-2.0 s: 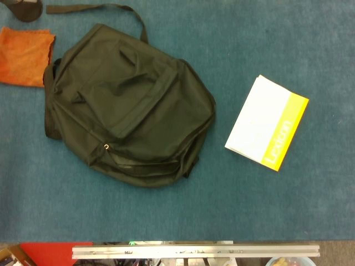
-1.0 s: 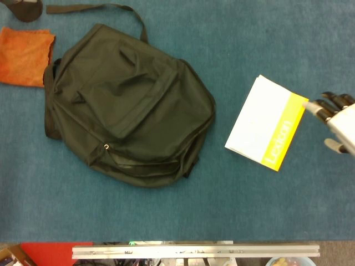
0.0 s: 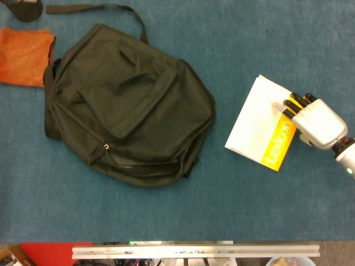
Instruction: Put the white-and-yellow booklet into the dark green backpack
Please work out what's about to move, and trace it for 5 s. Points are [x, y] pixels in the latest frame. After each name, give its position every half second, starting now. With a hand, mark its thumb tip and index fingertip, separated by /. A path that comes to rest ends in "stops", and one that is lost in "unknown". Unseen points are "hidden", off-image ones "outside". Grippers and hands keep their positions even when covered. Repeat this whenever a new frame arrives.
white-and-yellow booklet: [267, 123] [265, 122] [255, 120] [244, 117] [235, 116] [232, 112] [240, 105] [274, 80] [325, 53] [341, 45] [346, 45]
left robot hand: outside outside outside outside outside outside outside [16, 139]/[29, 109] [56, 150]/[75, 128] [93, 162]/[117, 138] [118, 163]/[146, 130]
right robot hand: [300, 136]/[273, 104] [295, 131]/[269, 101] [286, 126]/[261, 100] [274, 123]/[250, 101] [265, 121]/[245, 103] [258, 117]/[241, 101] [264, 110]/[251, 96] [304, 95]/[295, 79] outside outside outside

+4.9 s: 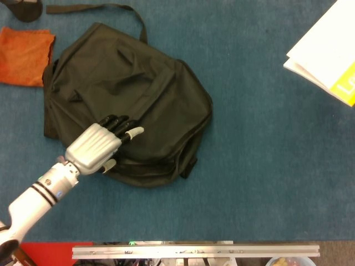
white-and-yellow booklet: [345, 45] [351, 44] [354, 41] [354, 40] [346, 44] [305, 71] [243, 108] [199, 120] [178, 116] [161, 113] [149, 111]
dark green backpack: [128, 106] [128, 106] [127, 106] [127, 105] [126, 105] [125, 104] [125, 103] [124, 103] [123, 103] stops
left robot hand: [114, 161]/[143, 129] [131, 168]/[160, 132] [140, 157]/[163, 121] [142, 142]/[155, 118] [133, 127]/[135, 116] [116, 108]/[116, 97] [111, 104]/[110, 93] [109, 104]/[108, 92] [107, 103]/[106, 92] [105, 103]/[104, 92] [104, 103]/[103, 93]
right robot hand: outside outside outside outside outside [342, 94]/[335, 75] [277, 119]/[266, 104] [231, 124]/[218, 112] [206, 117]/[193, 107] [186, 113]/[172, 102] [172, 112]/[158, 101]

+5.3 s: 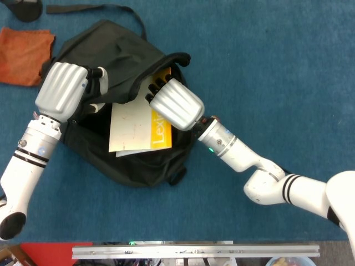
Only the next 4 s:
white-and-yellow booklet: [141, 111] [136, 112] [140, 113] [140, 114] [137, 115] [136, 116] [136, 117] stops
left robot hand: [104, 104]/[104, 93] [101, 103]/[100, 91] [98, 101]/[98, 89] [97, 100]/[96, 88] [97, 101]/[95, 89] [94, 102]/[92, 90] [91, 112]/[92, 99] [87, 131]/[97, 111] [80, 143]/[101, 110]
right robot hand: [164, 112]/[150, 101] [159, 114]/[145, 102] [159, 111]/[131, 86] [159, 111]/[129, 84] [158, 112]/[129, 84] [172, 112]/[142, 84] [222, 107]/[198, 75] [292, 93]/[274, 51] [321, 84]/[309, 39]

